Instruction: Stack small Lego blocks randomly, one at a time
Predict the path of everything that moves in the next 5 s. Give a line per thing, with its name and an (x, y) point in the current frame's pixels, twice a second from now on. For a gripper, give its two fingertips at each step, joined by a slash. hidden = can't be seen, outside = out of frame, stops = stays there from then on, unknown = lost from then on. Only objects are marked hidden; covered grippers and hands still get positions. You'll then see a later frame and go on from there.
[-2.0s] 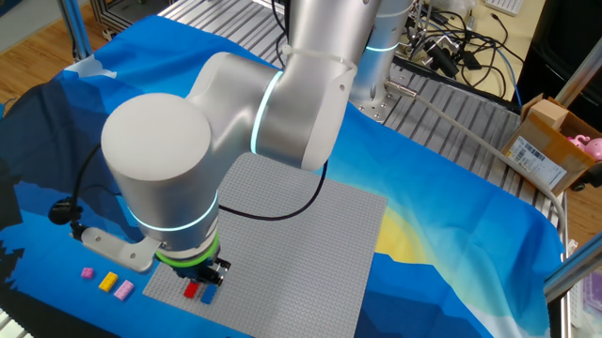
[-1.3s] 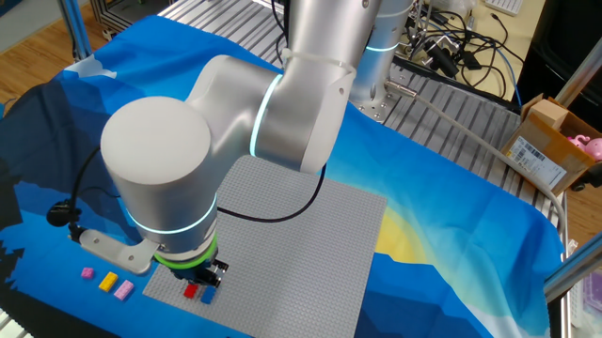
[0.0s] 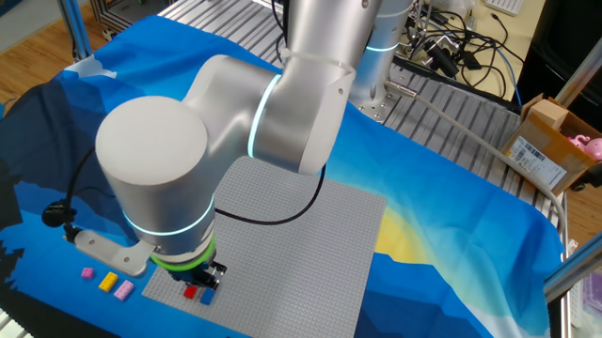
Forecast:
gripper: (194, 281)/(194, 281) (193, 289)/(193, 289) (196, 284)/(196, 284) (200, 276)/(200, 276) (197, 280)/(197, 280) (198, 277)/(198, 277) (198, 285)/(193, 283) (200, 302)/(192, 296) (202, 322)/(193, 315) (200, 336)/(192, 329) outside/(195, 326)

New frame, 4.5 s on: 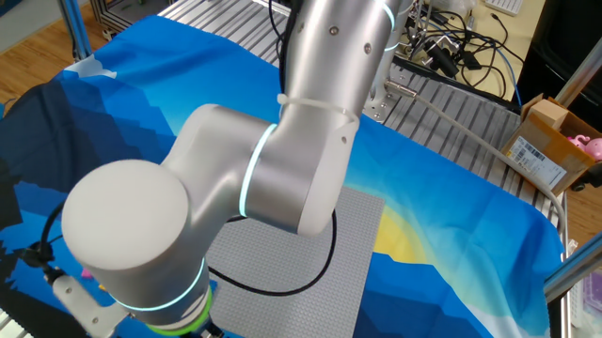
gripper: outside/(193, 330) outside/(198, 328) outside/(194, 336) outside outside outside outside outside outside (204, 336)/(198, 334) (204, 303)/(198, 299)

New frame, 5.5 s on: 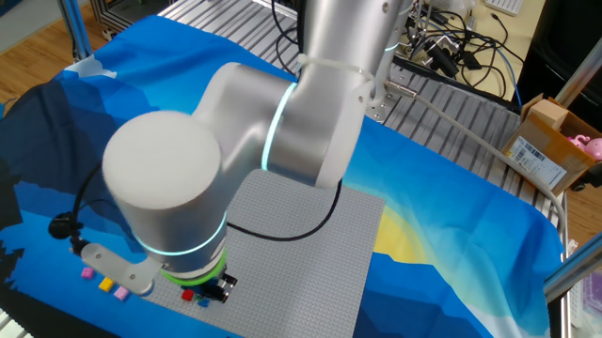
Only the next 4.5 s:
green Lego brick: (200, 295) (197, 286) (191, 292) stops
gripper: (205, 291)/(199, 287) (201, 284)/(194, 281) (196, 285)/(190, 282) (195, 288)/(189, 285) (195, 287)/(189, 284) (194, 288)/(188, 285) stops

